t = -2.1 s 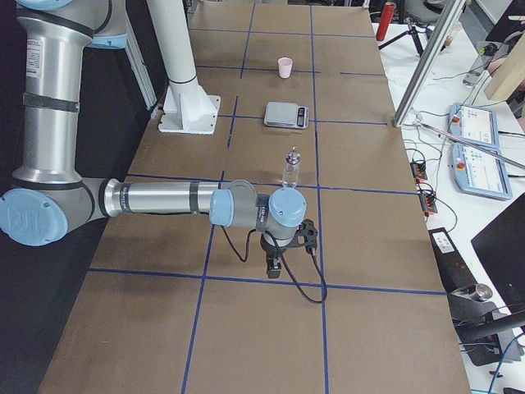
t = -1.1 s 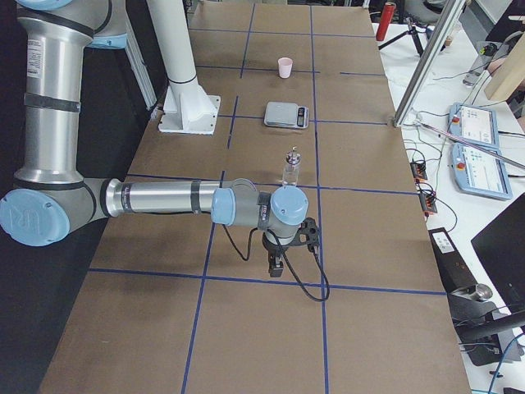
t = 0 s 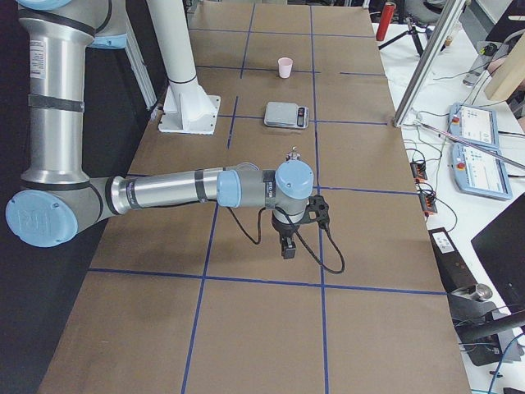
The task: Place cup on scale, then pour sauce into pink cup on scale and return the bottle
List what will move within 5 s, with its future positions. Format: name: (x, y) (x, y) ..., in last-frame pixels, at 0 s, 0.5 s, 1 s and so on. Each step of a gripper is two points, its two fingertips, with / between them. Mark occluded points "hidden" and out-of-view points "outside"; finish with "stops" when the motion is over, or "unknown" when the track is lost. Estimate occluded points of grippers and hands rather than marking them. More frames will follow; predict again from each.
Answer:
pink cup: (285, 67) (285, 67) (285, 67) (285, 67) (285, 67) (285, 67) (285, 67) (285, 67) (285, 77) (286, 87) (286, 98)
robot's left gripper: outside/(288, 1) outside/(288, 2) (290, 16)/(288, 19) (288, 36)/(288, 41) (285, 51)/(286, 57) (282, 57)/(283, 64) (282, 61)/(282, 67) (283, 66)/(283, 67) (286, 66)/(286, 66) (283, 83)/(283, 83) (282, 95)/(282, 95)
robot's right gripper: (279, 226)/(285, 254) (281, 225)/(286, 252) (281, 223)/(286, 251) (281, 223)/(287, 250) (281, 222)/(287, 249) (281, 222)/(287, 249) (281, 222)/(287, 249) (281, 222)/(287, 249) (283, 225)/(292, 251) (281, 214)/(291, 239) (279, 206)/(291, 231)

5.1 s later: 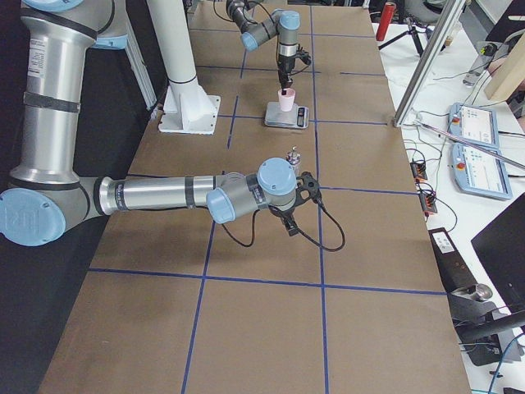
robot's left gripper: (282, 96)/(283, 97) (282, 101)/(282, 101) (281, 100)/(282, 102) (280, 95)/(283, 99) (281, 94)/(283, 98) (286, 84)/(288, 87) (287, 67)/(288, 70) (288, 62)/(288, 65) (288, 60)/(289, 63) stops
robot's right gripper: (279, 204)/(290, 229) (277, 197)/(288, 221) (277, 191)/(284, 216) (272, 160)/(275, 183) (261, 140)/(265, 161) (263, 141)/(264, 161) (271, 146)/(272, 165) (273, 152)/(272, 169) (276, 158)/(275, 174) stops

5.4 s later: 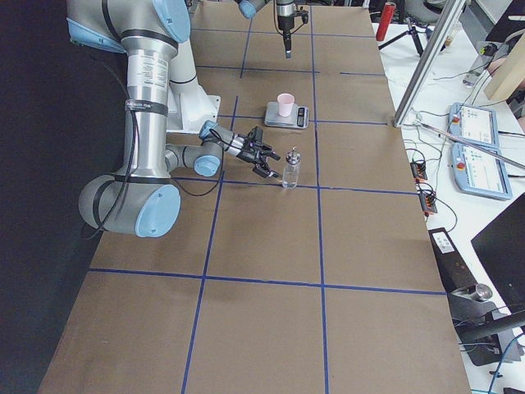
clear glass sauce bottle: (291, 169) (291, 169) (291, 169) (291, 169) (291, 169) (291, 169) (291, 169) (292, 166) (293, 163) (296, 141) (298, 119)
robot's left gripper: (286, 57)/(287, 61) (285, 56)/(286, 60) (286, 56)/(286, 60) (285, 56)/(286, 60) (285, 56)/(286, 60) (285, 55)/(286, 60) (285, 55)/(286, 60) (285, 55)/(286, 60) (283, 53)/(284, 58) (283, 52)/(284, 56) (281, 46)/(281, 50)
robot's right gripper: (280, 161)/(279, 177) (280, 163)/(279, 178) (283, 163)/(282, 178) (285, 163)/(284, 178) (287, 165)/(286, 180) (290, 164)/(289, 179) (292, 165)/(291, 180) (294, 168)/(294, 182) (297, 164)/(298, 175) (302, 151)/(304, 160) (306, 124)/(308, 129)

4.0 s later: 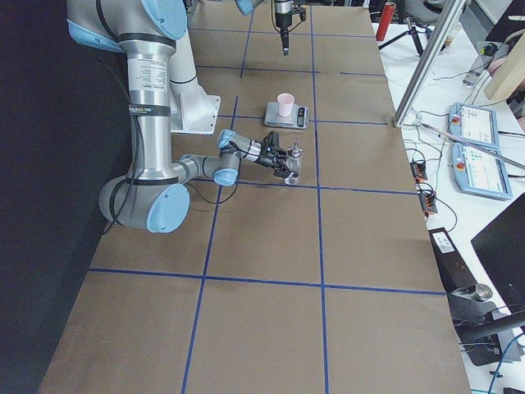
clear glass sauce bottle: (293, 163) (296, 141) (298, 120) (298, 111) stops
robot's left gripper: (283, 53)/(284, 58) (283, 52)/(284, 56) (281, 46)/(281, 51) (284, 35)/(282, 40) (283, 33)/(282, 38) (285, 29)/(283, 34) stops
robot's right gripper: (297, 164)/(298, 175) (302, 151)/(304, 160) (306, 125)/(308, 130) (299, 114)/(302, 115) (297, 122)/(301, 115) (298, 121)/(303, 110) (300, 118)/(304, 105) (302, 114)/(306, 100) (303, 114)/(306, 99) (303, 114)/(307, 100) (300, 119)/(304, 108)

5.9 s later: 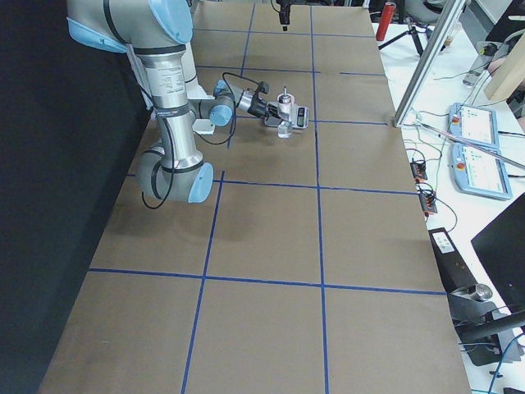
clear glass sauce bottle: (285, 115) (286, 134) (284, 146) (282, 156) (281, 163) stops
robot's right gripper: (289, 121)/(290, 127) (291, 136)/(291, 145) (289, 154)/(287, 166) (288, 160)/(286, 172) (287, 164)/(285, 176) (286, 165)/(285, 176) (286, 164)/(284, 176) (284, 163)/(282, 176) (281, 160)/(279, 176) (270, 162)/(269, 179) (262, 165)/(261, 182)

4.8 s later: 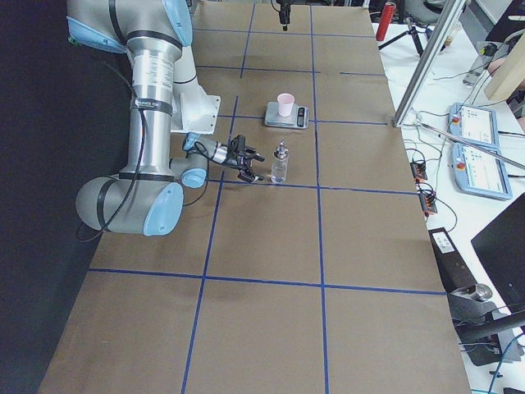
robot's left gripper: (286, 28)/(283, 34) (286, 28)/(283, 34) (286, 29)/(283, 35) (293, 25)/(289, 32) (300, 16)/(295, 22) (301, 7)/(297, 14) outside/(297, 5) (299, 0)/(296, 7) outside/(294, 5) outside/(295, 3) outside/(297, 1)
robot's right gripper: (264, 162)/(264, 179) (259, 173)/(259, 191) (260, 184)/(259, 203) (270, 195)/(269, 213) (281, 208)/(282, 228) (284, 241)/(286, 265) (295, 256)/(300, 284) (292, 254)/(297, 284) (294, 249)/(299, 278) (292, 248)/(294, 276) (291, 247)/(293, 275)

